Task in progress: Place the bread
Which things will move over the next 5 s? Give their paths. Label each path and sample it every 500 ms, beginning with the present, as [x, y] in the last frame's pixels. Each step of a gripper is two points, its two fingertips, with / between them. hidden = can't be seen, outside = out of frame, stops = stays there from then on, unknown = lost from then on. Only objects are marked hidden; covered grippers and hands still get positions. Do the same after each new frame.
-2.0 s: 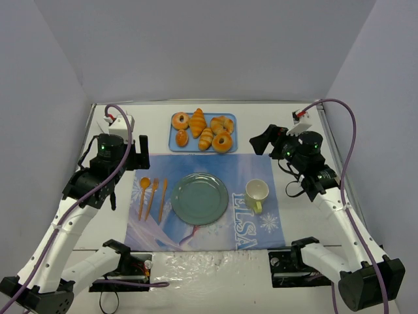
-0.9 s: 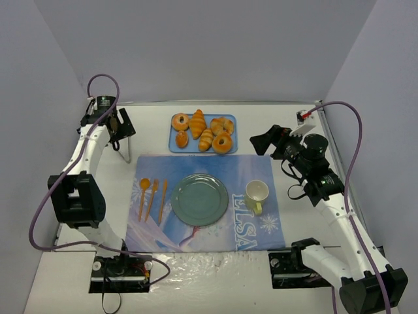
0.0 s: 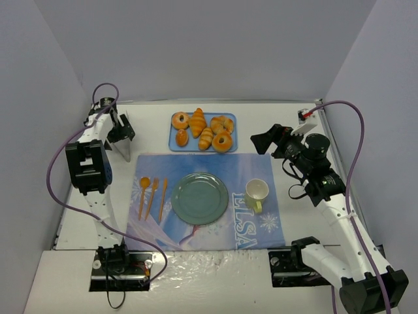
metal tongs: [119, 137] [119, 137] [118, 137] [116, 137] [131, 121] [146, 120] [166, 136] [174, 140] [177, 142] [178, 143] [185, 145]
small oval bun: [182, 138] [182, 138] [182, 138] [182, 138] [182, 138] [182, 138] [182, 138] [182, 138] [182, 138] [183, 138] [193, 135]
left gripper: [101, 123]/[124, 115] [103, 124]/[125, 116] [105, 124]/[123, 117] [108, 123]/[118, 119] [121, 101]/[128, 99] [136, 98]/[144, 98] [158, 114]/[167, 115] [165, 119]/[177, 120] [170, 123]/[181, 124] [174, 125]/[182, 126] [184, 125]/[192, 128]

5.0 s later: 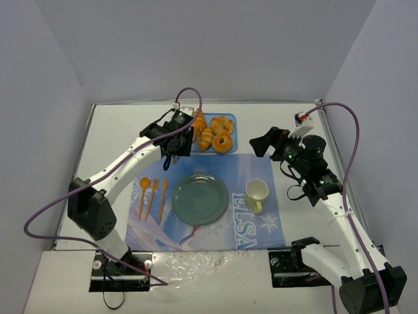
metal tongs: [185, 145] [188, 172] [192, 191] [195, 194] [194, 193] [196, 180] [211, 161] [220, 148] [219, 148] [218, 148] [212, 151]
small oval bun: [193, 135] [200, 160] [203, 180] [207, 183] stops
left gripper: [184, 125]/[192, 128] [187, 154]/[196, 159] [192, 173]/[201, 177] [197, 175]/[205, 179] [192, 174]/[204, 179] [195, 162]/[207, 167] [210, 144]/[222, 149] [219, 131]/[233, 135] [219, 133]/[233, 139] [223, 135]/[232, 139] [216, 136]/[225, 141]

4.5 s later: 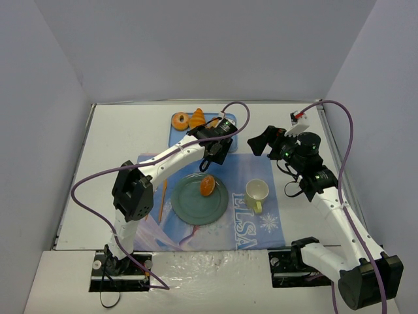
metal tongs: [218, 148] [212, 151] [206, 153] [186, 172] [176, 190] [175, 201] [177, 203] [172, 194] [146, 159] [129, 134] [121, 122]
golden bagel: hidden hidden [216, 138] [198, 153] [188, 173] [188, 186] [189, 189] stops
left gripper: [223, 135]/[232, 139] [215, 136]/[225, 141] [208, 137]/[217, 142] [184, 155]/[193, 159] [173, 177]/[182, 180] [172, 189]/[181, 192] [173, 190]/[183, 193] [162, 178]/[176, 180] [134, 141]/[146, 141] [117, 116]/[127, 113] [111, 106]/[121, 103]

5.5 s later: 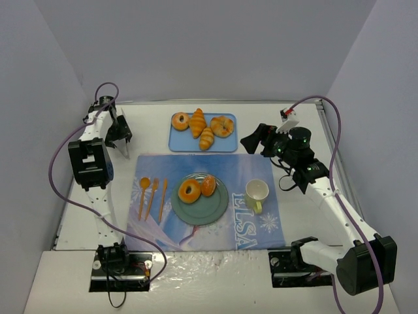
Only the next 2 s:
left gripper: [107, 121]/[122, 115] [103, 123]/[125, 116] [101, 114]/[128, 107] [114, 124]/[147, 122] [122, 134]/[159, 135]

